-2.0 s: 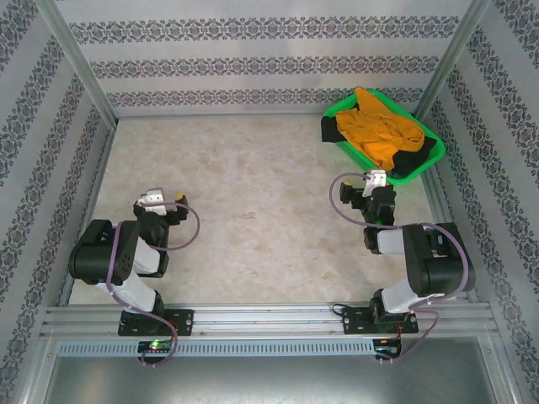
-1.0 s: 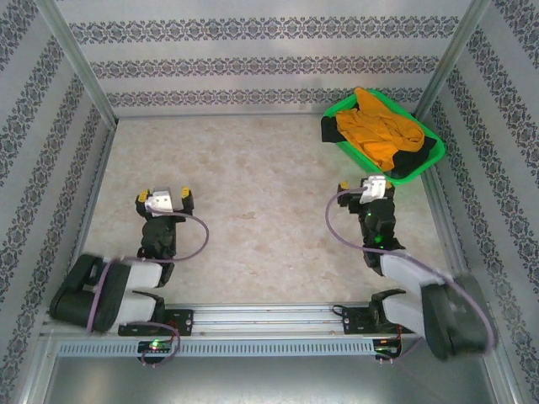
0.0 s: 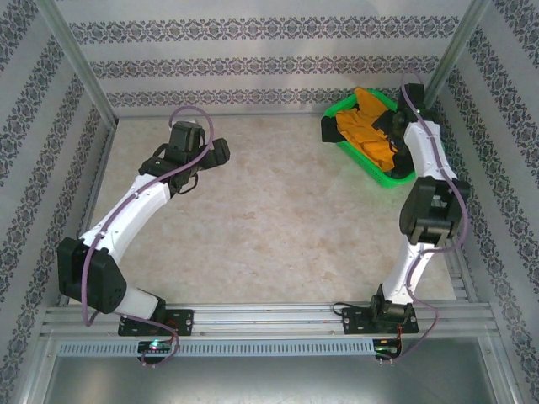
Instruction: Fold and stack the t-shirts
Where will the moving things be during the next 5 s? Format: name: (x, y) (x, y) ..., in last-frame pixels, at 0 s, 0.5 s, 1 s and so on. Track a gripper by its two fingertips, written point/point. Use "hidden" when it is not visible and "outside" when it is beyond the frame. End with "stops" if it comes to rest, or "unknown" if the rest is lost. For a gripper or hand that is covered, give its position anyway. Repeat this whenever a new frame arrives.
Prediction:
orange t-shirt: (377, 130) (377, 130) (362, 119) (335, 100) (240, 186) (215, 207) (214, 207) (214, 205) (216, 193) (230, 145) (224, 159)
robot's left gripper: (194, 157)/(223, 148) (231, 165)/(255, 157) (232, 163)/(253, 156) (218, 163)/(239, 155) (169, 166)/(192, 154) (178, 212)/(199, 202) (202, 242)/(219, 235) (193, 225)/(194, 225) (165, 185)/(165, 184) (153, 125)/(154, 125) (137, 93)/(137, 93)
robot's right gripper: (380, 126)/(397, 142) (373, 137)/(379, 143) (385, 117)/(385, 117) (348, 34)/(348, 35) (214, 113)/(215, 113) (245, 149)/(259, 150) (242, 187)/(254, 189) (229, 188)/(237, 188) (247, 167)/(248, 167) (282, 105)/(283, 105) (296, 132)/(296, 133)

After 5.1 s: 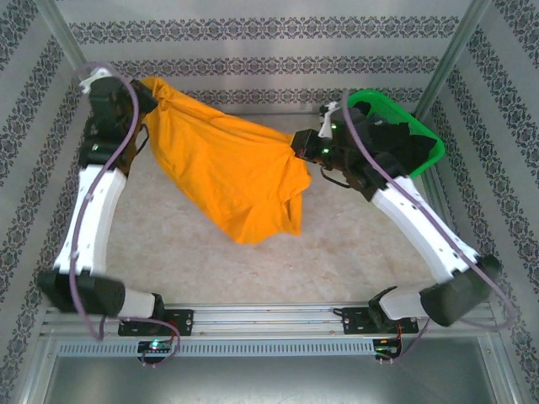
orange t-shirt: (222, 164) (233, 189) (233, 189) (233, 188) (232, 187) (219, 184) (213, 183) (213, 184) (215, 177) (228, 149) (237, 162)
robot's left gripper: (143, 87)/(143, 87) (182, 145)/(192, 138) (230, 259)/(244, 253) (240, 256)/(247, 250) (250, 220)/(251, 220) (183, 128)/(183, 128) (153, 132)/(154, 131) (153, 124)/(153, 123) (155, 123)/(155, 123) (126, 72)/(127, 71) (139, 147)/(139, 146)
robot's right gripper: (291, 139)/(292, 140) (285, 168)/(297, 174) (291, 199)/(303, 204) (296, 208)/(308, 213) (299, 212)/(311, 217) (290, 219)/(301, 225) (267, 233)/(277, 240) (277, 230)/(285, 234) (287, 207)/(288, 208) (295, 100)/(296, 100) (312, 201)/(312, 201)

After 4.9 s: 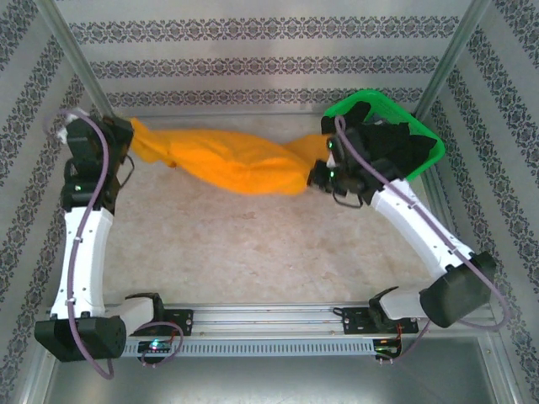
orange t-shirt: (236, 158) (244, 179) (249, 192) (248, 190) (243, 185) (237, 181) (227, 164) (208, 107) (213, 129) (228, 178) (239, 189)
robot's left gripper: (125, 120)/(125, 120) (159, 190)/(159, 190) (165, 202)/(165, 201) (170, 210)/(170, 210) (161, 178)/(161, 178) (88, 126)/(88, 126) (131, 106)/(131, 106) (85, 27)/(85, 26) (136, 153)/(137, 152) (158, 222)/(158, 221) (164, 238)/(164, 238)
robot's right gripper: (309, 178)/(309, 179) (312, 199)/(323, 205) (305, 250)/(321, 251) (312, 256)/(313, 256) (322, 170)/(322, 171) (338, 122)/(339, 122) (310, 73)/(311, 73) (326, 29)/(327, 30) (304, 106)/(305, 106) (307, 164)/(308, 164) (339, 229)/(340, 229)

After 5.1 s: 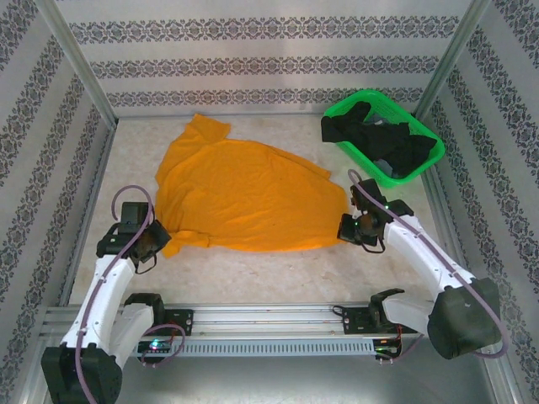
orange t-shirt: (242, 191) (231, 185) (228, 179) (229, 153) (226, 133) (241, 175) (242, 187) (242, 187) (242, 190) (243, 194) (246, 202)
robot's left gripper: (163, 239)/(163, 238) (149, 203)/(150, 202) (115, 204)/(116, 203) (121, 113)/(121, 113) (101, 120)/(102, 120) (170, 250)/(173, 247) (152, 246)/(163, 232) (167, 265)/(175, 255) (177, 256)/(177, 256) (168, 265)/(168, 265) (181, 282)/(189, 269)
robot's right gripper: (342, 236)/(343, 236) (321, 181)/(321, 181) (340, 188)/(340, 188) (317, 90)/(317, 90) (340, 102)/(341, 103) (334, 221)/(337, 223) (346, 214)/(358, 220) (336, 233)/(347, 241) (340, 235)/(346, 240) (347, 238)/(347, 238) (355, 246)/(355, 247)

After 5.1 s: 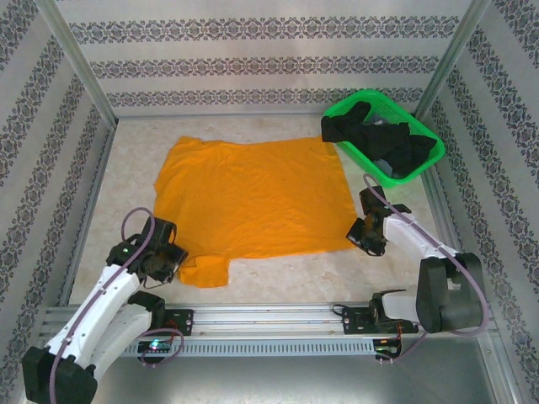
orange t-shirt: (247, 204) (247, 204) (247, 204) (246, 205) (246, 200) (247, 190) (246, 185) stops
robot's left gripper: (178, 270)/(186, 258) (172, 271)/(177, 263) (179, 293)/(186, 283) (181, 292)/(183, 289) (179, 250)/(180, 249) (171, 205)/(171, 204) (171, 189)/(171, 188) (173, 185)/(173, 185) (175, 177)/(175, 176) (160, 185)/(173, 173) (161, 241)/(170, 228)
robot's right gripper: (356, 244)/(357, 244) (355, 239)/(356, 240) (354, 239)/(354, 240) (352, 239)/(353, 239) (352, 229)/(352, 230) (345, 199)/(345, 199) (340, 189)/(341, 190) (337, 186)/(337, 187) (336, 178)/(337, 178) (342, 177)/(351, 184) (343, 202)/(351, 209)

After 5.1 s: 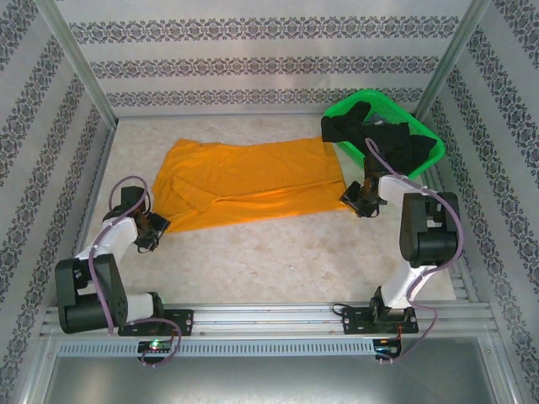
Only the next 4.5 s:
orange t-shirt: (246, 183) (246, 183) (248, 170) (250, 201) (250, 217) (252, 223) stops
robot's left gripper: (159, 240)/(167, 227) (160, 223)/(160, 222) (147, 195)/(147, 195) (149, 239)/(149, 239) (150, 262)/(150, 261) (141, 263)/(147, 252) (155, 189)/(164, 177) (173, 163)/(183, 153) (180, 167)/(192, 159) (186, 169)/(191, 167)
robot's right gripper: (342, 202)/(349, 209) (345, 202)/(346, 202) (349, 178)/(350, 178) (352, 214)/(352, 214) (357, 239)/(357, 239) (360, 241)/(368, 247) (331, 180)/(340, 183) (330, 163)/(340, 167) (335, 164)/(343, 167) (337, 165)/(344, 167)

